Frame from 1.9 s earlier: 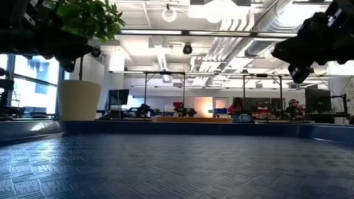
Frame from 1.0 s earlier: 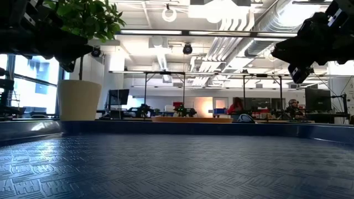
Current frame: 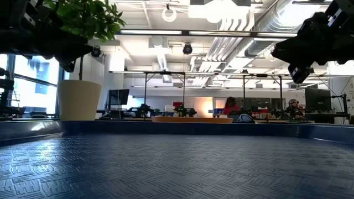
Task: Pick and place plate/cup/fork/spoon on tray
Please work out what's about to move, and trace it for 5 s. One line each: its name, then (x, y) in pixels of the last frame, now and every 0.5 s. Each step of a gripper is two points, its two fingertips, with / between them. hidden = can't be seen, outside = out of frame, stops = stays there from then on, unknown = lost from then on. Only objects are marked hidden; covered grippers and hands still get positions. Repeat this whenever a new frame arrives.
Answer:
robot's left gripper: (94, 48)/(89, 41) (94, 48)/(89, 41) (94, 48)/(89, 41) (94, 47)/(89, 40) (94, 26)/(89, 17) (92, 13)/(87, 3) (89, 0)/outside outside outside outside outside

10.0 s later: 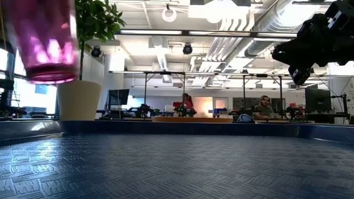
pink translucent faceted cup: (43, 29) (89, 35) (85, 60) (84, 71) (84, 73) (84, 73) (85, 75) (85, 78) (87, 79) (90, 80) (92, 81)
robot's left gripper: (51, 2)/(51, 2) (88, 17)/(88, 17) (94, 40)/(94, 40) (96, 49)/(96, 48) (97, 48)/(96, 47) (96, 47)/(95, 46) (94, 45)/(92, 43) (99, 49)/(95, 44) (100, 50)/(97, 45) (108, 45)/(105, 39) (112, 31)/(110, 25)
robot's right gripper: (277, 50)/(273, 57) (277, 52)/(273, 58) (277, 54)/(274, 61) (278, 57)/(274, 64) stops

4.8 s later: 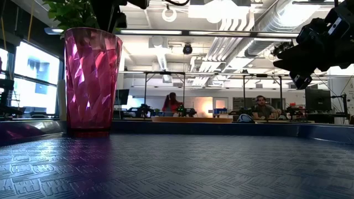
robot's left gripper: (109, 39)/(106, 33) (124, 20)/(124, 12) outside outside outside outside outside outside outside outside outside
robot's right gripper: (278, 58)/(275, 64) (278, 58)/(275, 64) (275, 58)/(274, 66) (270, 52)/(270, 60) outside/(269, 2) outside/(252, 5) (233, 17)/(233, 22) (218, 36)/(218, 40) (206, 55)/(207, 59) (202, 91)/(201, 92) (202, 115)/(200, 115)

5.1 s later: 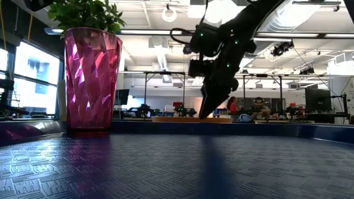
orange round plate: (192, 121) (192, 121) (201, 120) (209, 99) (217, 77) (237, 54) (273, 50) (235, 49) (197, 49) (179, 56) (176, 67)
robot's right gripper: (202, 119)/(201, 118) (203, 128)/(203, 127) (203, 122)/(203, 122) (202, 97)/(202, 97) (204, 60)/(204, 60) (238, 26)/(238, 26) outside outside outside (326, 43)/(326, 43) (300, 83)/(300, 83)

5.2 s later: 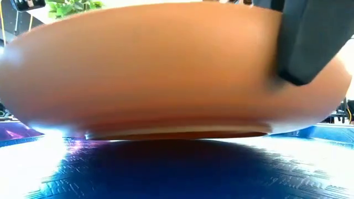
orange round plate: (174, 72) (177, 106) (180, 133) stops
robot's left gripper: outside outside outside outside outside outside outside outside (106, 10)/(106, 7) (106, 14)/(108, 11) (107, 16)/(108, 14)
robot's right gripper: (303, 85)/(303, 85) (335, 76)/(297, 87) (326, 48)/(273, 72) outside/(204, 9) (187, 12)/(194, 18) (196, 19)/(207, 25) (237, 36)/(243, 36) (241, 51)/(244, 49) (246, 62)/(250, 61) (252, 67)/(258, 67) (265, 73)/(270, 74)

